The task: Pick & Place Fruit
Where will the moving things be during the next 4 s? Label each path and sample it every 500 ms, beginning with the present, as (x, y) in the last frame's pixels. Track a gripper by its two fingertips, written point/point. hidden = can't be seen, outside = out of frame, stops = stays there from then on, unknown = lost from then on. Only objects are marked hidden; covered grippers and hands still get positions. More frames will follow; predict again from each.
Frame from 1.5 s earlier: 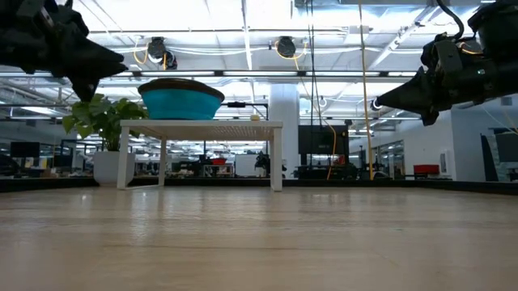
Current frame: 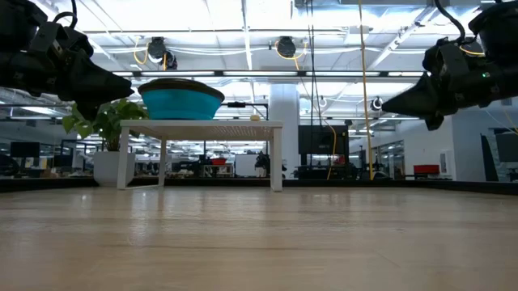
robot's right gripper: (382, 111)/(382, 111) (397, 111)/(397, 111) stops

